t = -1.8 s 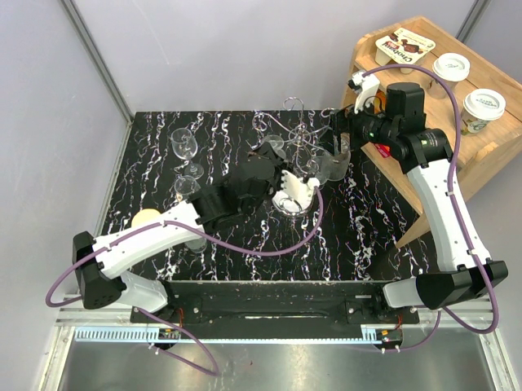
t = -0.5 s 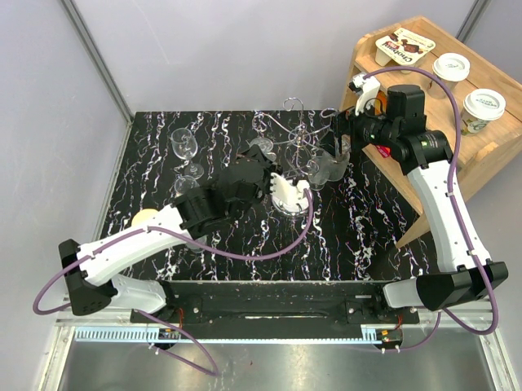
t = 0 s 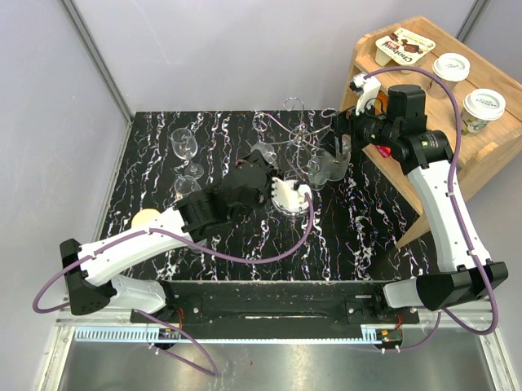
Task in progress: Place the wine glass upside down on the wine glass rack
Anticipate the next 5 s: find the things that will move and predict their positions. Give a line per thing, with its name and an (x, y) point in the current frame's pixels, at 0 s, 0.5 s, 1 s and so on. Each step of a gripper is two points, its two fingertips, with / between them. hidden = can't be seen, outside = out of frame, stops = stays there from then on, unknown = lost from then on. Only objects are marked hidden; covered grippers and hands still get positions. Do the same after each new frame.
robot's left gripper: (259, 154)/(259, 154) (261, 155)/(261, 155) (265, 158)/(265, 158) (266, 150)/(266, 162) (266, 135)/(267, 163) (251, 115)/(259, 150) (195, 129)/(203, 165) (195, 190)/(195, 221) (198, 227)/(193, 250) (194, 232)/(190, 254) (195, 241)/(194, 250)

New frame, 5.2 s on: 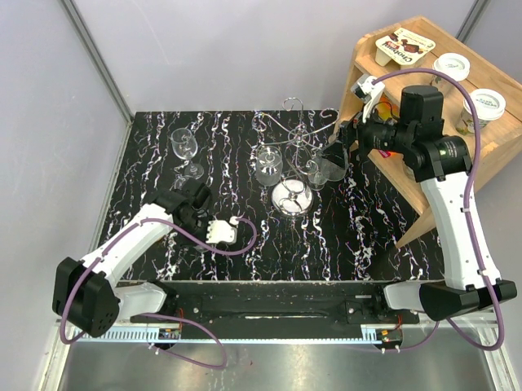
ribbed glass goblet: hidden (220, 212) (220, 168) (248, 138) (271, 121) (275, 123) (280, 125) (290, 127) (301, 130) (307, 122) (305, 124)
robot's left gripper: (195, 243)/(195, 246) (209, 225)/(209, 226) (214, 181)/(214, 183) (245, 145)/(246, 147) (262, 133)/(262, 134) (264, 136)/(264, 138) (266, 136)/(266, 138) (277, 136)/(277, 138) (281, 135)/(282, 146) (279, 128)/(282, 150) (275, 106)/(282, 143)
robot's right gripper: (319, 153)/(336, 135) (319, 152)/(336, 132) (309, 152)/(321, 131) (287, 145)/(289, 124) (285, 141)/(285, 121) (289, 137)/(289, 120) (292, 136)/(292, 124) (303, 137)/(306, 126) (314, 131)/(321, 120) (320, 121)/(330, 110) (316, 123)/(327, 111)

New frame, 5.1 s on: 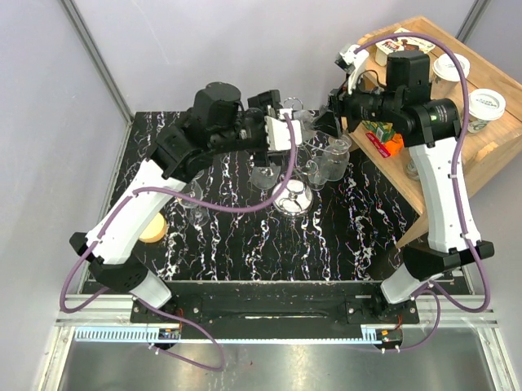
ribbed glass goblet: (304, 125) (303, 125) (304, 124) (306, 124) hidden hidden hidden (300, 124) (272, 110) (248, 106) (246, 120)
robot's left gripper: (281, 109)/(287, 147) (281, 107)/(285, 147) (293, 118)/(301, 155) (295, 118)/(303, 149) (296, 121)/(304, 148) (296, 121)/(304, 147) (298, 122)/(305, 148) (297, 129)/(304, 156) (266, 114)/(278, 139) (232, 109)/(247, 128) (234, 132)/(247, 149)
robot's right gripper: (312, 124)/(322, 112) (310, 126)/(321, 113) (310, 128)/(320, 115) (309, 128)/(320, 115) (309, 128)/(320, 115) (309, 128)/(320, 115) (310, 129)/(321, 116) (309, 126)/(327, 106) (315, 117)/(336, 97) (317, 114)/(339, 95) (310, 114)/(331, 97)

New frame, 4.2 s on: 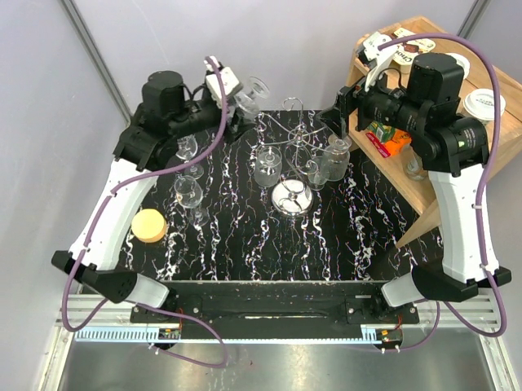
ribbed glass goblet: (249, 99) (247, 112) (245, 126) (245, 137) (252, 135) (259, 134) (264, 132) (265, 129) (261, 124) (256, 124) (253, 126)
robot's left gripper: (242, 101)/(257, 123) (233, 124)/(247, 141) (238, 132)/(249, 151) (247, 134)/(256, 152) (252, 132)/(260, 151) (259, 130)/(265, 149) (265, 130)/(270, 149) (269, 128)/(272, 148) (265, 121)/(271, 140) (259, 119)/(266, 137) (256, 122)/(263, 140)
robot's right gripper: (318, 115)/(340, 95) (313, 114)/(334, 96) (309, 115)/(330, 98) (309, 117)/(330, 100) (307, 119)/(327, 102) (307, 119)/(327, 103) (305, 120)/(324, 104) (305, 122)/(324, 106) (305, 124)/(324, 108) stops

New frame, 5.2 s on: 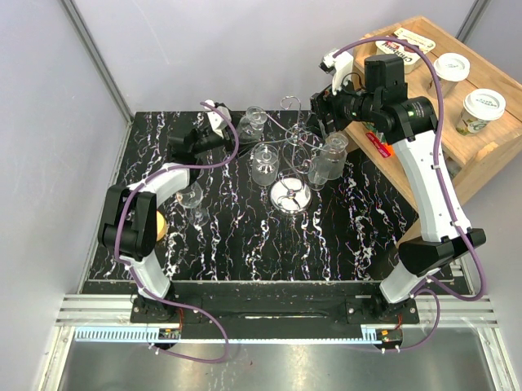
ribbed glass goblet: (251, 126) (254, 129) (255, 131) (257, 131) (259, 131) (258, 131) (258, 131) (258, 132) (256, 133) (257, 131) (265, 130)
robot's left gripper: (255, 122)/(262, 141) (256, 122)/(263, 141) (261, 128)/(266, 148) (260, 127)/(266, 147) (255, 129)/(264, 153) (228, 119)/(242, 146) (201, 128)/(217, 155) (191, 145)/(204, 174) (189, 149)/(201, 179) (186, 150)/(198, 180) (182, 152)/(195, 181)
robot's right gripper: (304, 126)/(323, 110) (304, 128)/(323, 111) (304, 128)/(323, 112) (304, 129)/(323, 113) (307, 134)/(325, 117) (312, 141)/(329, 122) (301, 130)/(313, 112) (293, 137)/(299, 125) (294, 131)/(296, 128) (295, 130)/(296, 127) (300, 133)/(302, 131)

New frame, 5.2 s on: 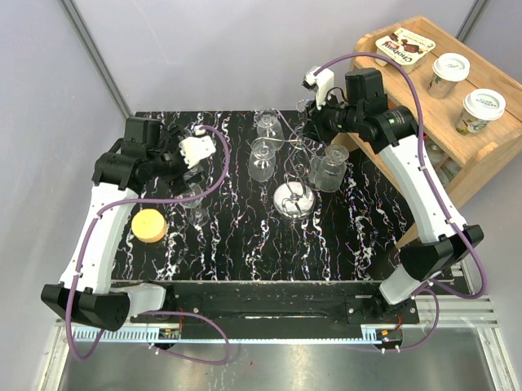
large clear wine glass: (192, 200) (192, 200) (192, 200) (192, 200) (192, 200) (192, 199) (194, 191) (200, 144) (205, 98) (223, 81) (234, 88)
robot's left gripper: (180, 153)/(194, 182) (175, 160)/(188, 189) (177, 163)/(188, 191) (181, 163)/(189, 188) (184, 170)/(188, 183) (187, 181)/(187, 181) (184, 167)/(184, 167) (155, 126)/(155, 126) (165, 85)/(165, 85) (177, 67)/(177, 67) (192, 78)/(192, 78)
robot's right gripper: (302, 133)/(304, 130) (302, 132)/(305, 130) (303, 133)/(309, 129) (307, 133)/(313, 128) (307, 135)/(313, 130) (306, 137)/(318, 128) (305, 135)/(323, 119) (287, 137)/(302, 116) (266, 133)/(278, 112) (264, 119)/(278, 100) (272, 105)/(288, 88)

